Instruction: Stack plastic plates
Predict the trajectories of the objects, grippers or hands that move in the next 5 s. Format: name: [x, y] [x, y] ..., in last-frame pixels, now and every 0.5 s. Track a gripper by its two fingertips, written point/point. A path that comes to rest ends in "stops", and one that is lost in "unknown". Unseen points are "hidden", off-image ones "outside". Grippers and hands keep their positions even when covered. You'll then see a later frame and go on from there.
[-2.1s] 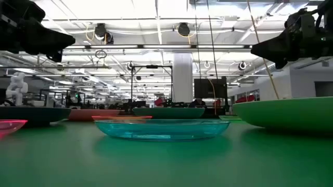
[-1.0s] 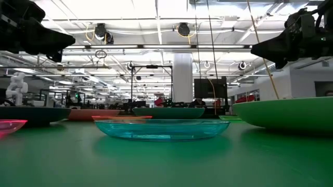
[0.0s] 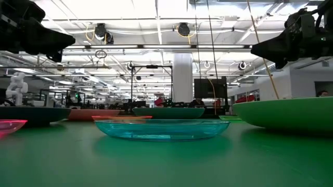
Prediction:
robot's left gripper: [73, 40]/[71, 39] [74, 40]/[71, 39] [74, 25]/[72, 23] [70, 0]/outside outside [99, 18]/[98, 17] [110, 24]/[110, 23] [122, 27]/[123, 25] [159, 25]/[160, 22] [192, 33]/[194, 30] [226, 52]/[229, 49]
robot's right gripper: [253, 56]/[251, 59] [253, 49]/[251, 52] [253, 35]/[252, 39] [257, 17]/[256, 21] [248, 18]/[247, 23] [232, 39]/[232, 42] [241, 58]/[241, 61] [247, 63]/[246, 66] [241, 45]/[239, 47] [241, 29]/[240, 33] [244, 25]/[242, 29]

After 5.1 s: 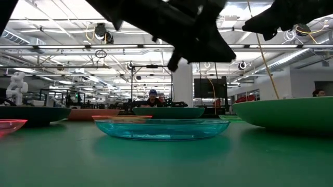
light green plate: [298, 114] [298, 114] [298, 114] [298, 114] [298, 114] [297, 114] [297, 113] [292, 110] [288, 114] [256, 95] [217, 70]
robot's left gripper: [232, 60]/[235, 57] [235, 85]/[239, 84] [229, 89]/[242, 86] [228, 100]/[241, 98] [231, 103]/[244, 101] [232, 106]/[246, 104] [233, 112]/[248, 110] [234, 115]/[239, 114] [236, 102]/[237, 101] [218, 80]/[218, 79] [185, 57]/[185, 57]
robot's right gripper: [245, 25]/[242, 29] [246, 25]/[243, 29] [245, 23]/[242, 27] [245, 23]/[242, 27] [245, 23]/[242, 27] [245, 23]/[242, 27] [245, 23]/[242, 27] [245, 23]/[242, 27] [245, 26]/[243, 30] [247, 30]/[244, 34] [245, 36]/[243, 40]

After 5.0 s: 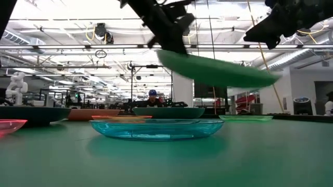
light green plate: [217, 70] [194, 78] [170, 85] [166, 93] [165, 97] [167, 97] [169, 102] [170, 110] stops
robot's left gripper: [185, 57]/[185, 57] [159, 62]/[159, 62] [151, 74]/[151, 74] [150, 76]/[150, 76] [149, 81]/[150, 81] [152, 79]/[153, 79] [152, 82]/[153, 82] [152, 81]/[153, 81] [152, 67]/[153, 67] [126, 37]/[126, 36] [111, 26]/[111, 25]
robot's right gripper: [245, 36]/[243, 40] [234, 12]/[233, 16] outside [227, 4]/[228, 6] [226, 6]/[227, 8] [226, 7]/[227, 8] [226, 14]/[227, 16] [226, 15]/[227, 17] [225, 15]/[226, 17] outside/[206, 1] [183, 16]/[185, 20]

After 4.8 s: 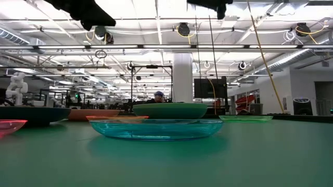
robot's left gripper: [115, 23]/[115, 22] [101, 41]/[101, 40] [88, 49]/[88, 48] [79, 41]/[79, 41] [76, 39]/[76, 38] stops
robot's right gripper: outside/[186, 2] [178, 22]/[181, 26] [162, 36]/[165, 38] [133, 47]/[135, 47] [105, 57]/[108, 57] [94, 80]/[97, 79] [86, 88]/[89, 87] [81, 91]/[84, 90] [82, 96]/[87, 94] [86, 111]/[91, 108] [89, 111]/[92, 109]

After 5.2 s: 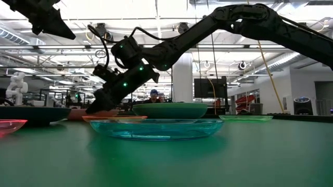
salmon pink plate: [91, 114] [90, 99] [89, 84] [131, 79] [156, 86] [169, 96] [170, 101] hidden hidden hidden hidden
robot's left gripper: [76, 39]/[76, 39] [76, 39]/[76, 38] [76, 39]/[76, 38] [76, 39]/[76, 38] [76, 39]/[76, 38] [77, 36]/[78, 36] [79, 34]/[79, 34] [91, 33]/[92, 32] [90, 55]/[91, 54] [80, 63]/[80, 62] [72, 75]/[73, 74]
robot's right gripper: [89, 110]/[91, 108] [88, 108]/[88, 108] [84, 85]/[84, 85] [130, 66]/[130, 66] [163, 76]/[163, 76] [164, 90]/[164, 90] [162, 92]/[164, 92] [151, 70]/[155, 74] [172, 51]/[176, 50] [185, 48]/[186, 48] [205, 65]/[204, 65]

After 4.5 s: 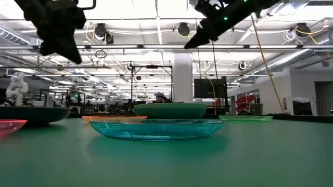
dark teal plate: [27, 115] [27, 115] [27, 115] [27, 115] [27, 115] [27, 115] [27, 115] [27, 115] [28, 115] [30, 108] [102, 75]
robot's left gripper: [80, 63]/[80, 62] [72, 75]/[73, 74] [47, 90]/[45, 90] [51, 91]/[50, 90] [54, 100]/[47, 100] [64, 103]/[57, 104] [61, 108]/[53, 108] [54, 115]/[46, 116] [48, 115]/[48, 115] [55, 100]/[55, 99] [119, 61]/[119, 61]
robot's right gripper: [185, 48]/[186, 48] [205, 65]/[204, 65] [203, 41]/[203, 41] [208, 39]/[208, 39] [210, 40]/[209, 40] [213, 45]/[213, 45] stops

